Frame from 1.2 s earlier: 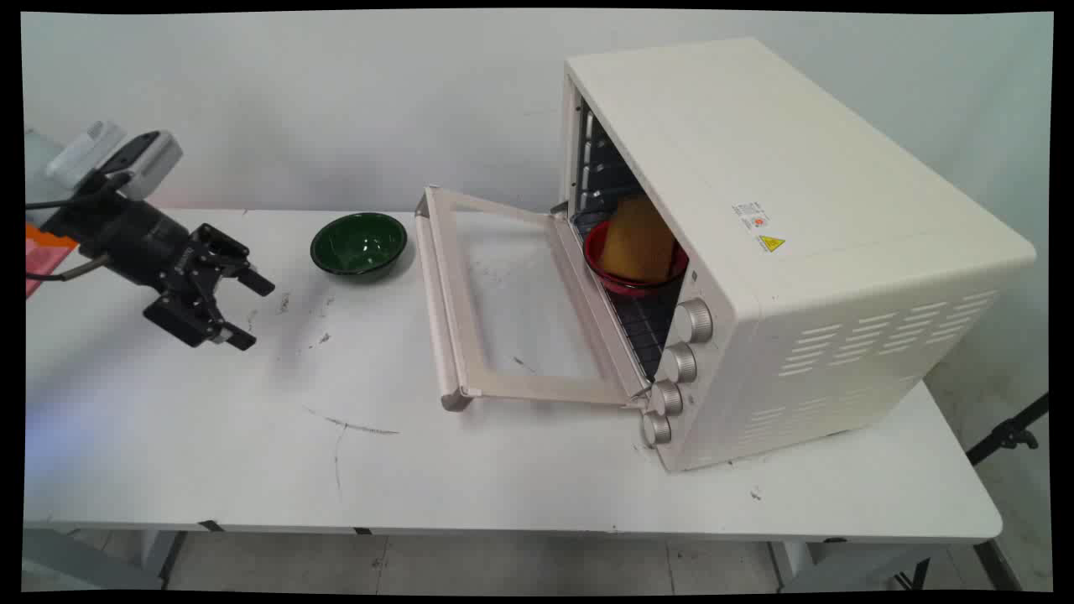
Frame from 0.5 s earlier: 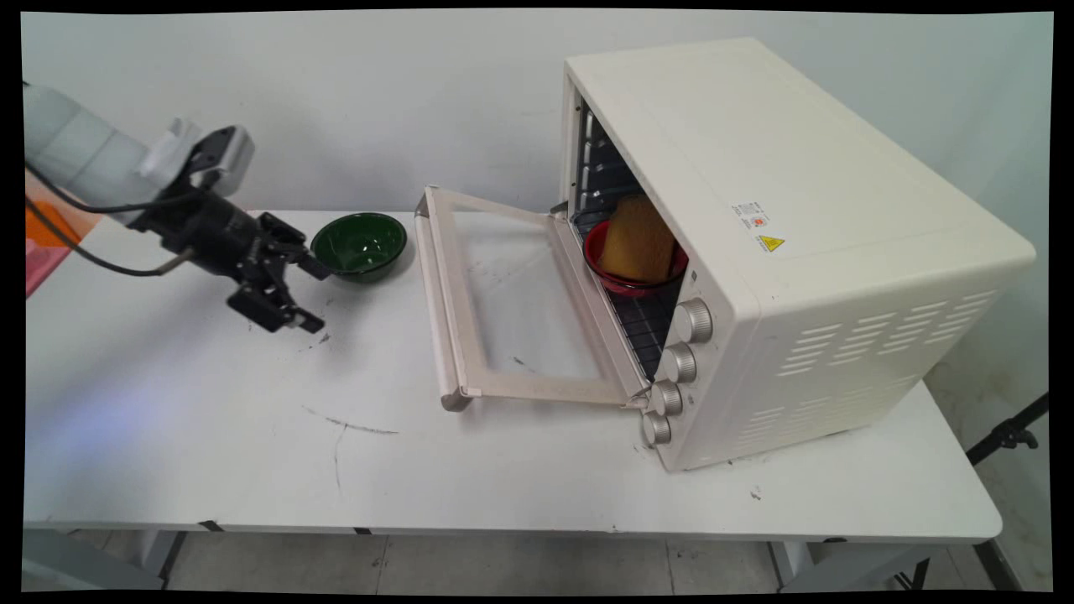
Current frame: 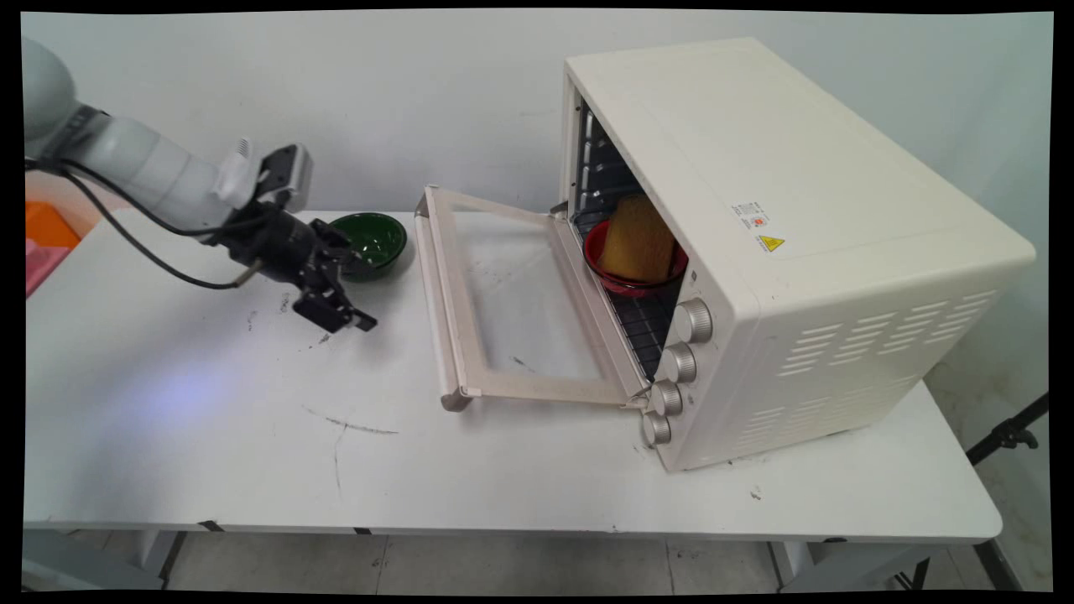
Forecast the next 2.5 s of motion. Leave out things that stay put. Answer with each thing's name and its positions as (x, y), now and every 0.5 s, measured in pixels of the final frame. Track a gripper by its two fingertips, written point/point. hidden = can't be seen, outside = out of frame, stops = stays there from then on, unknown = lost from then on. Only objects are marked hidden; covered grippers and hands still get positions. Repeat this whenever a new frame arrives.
oven door with glass window: (517, 302) (517, 302) (517, 302) (517, 302) (520, 298) (529, 284)
black robot gripper: (368, 268)/(373, 325) (410, 292)/(412, 319) (426, 306)/(424, 312) (435, 306)/(433, 313) (447, 296)/(446, 303) (473, 272)/(471, 279)

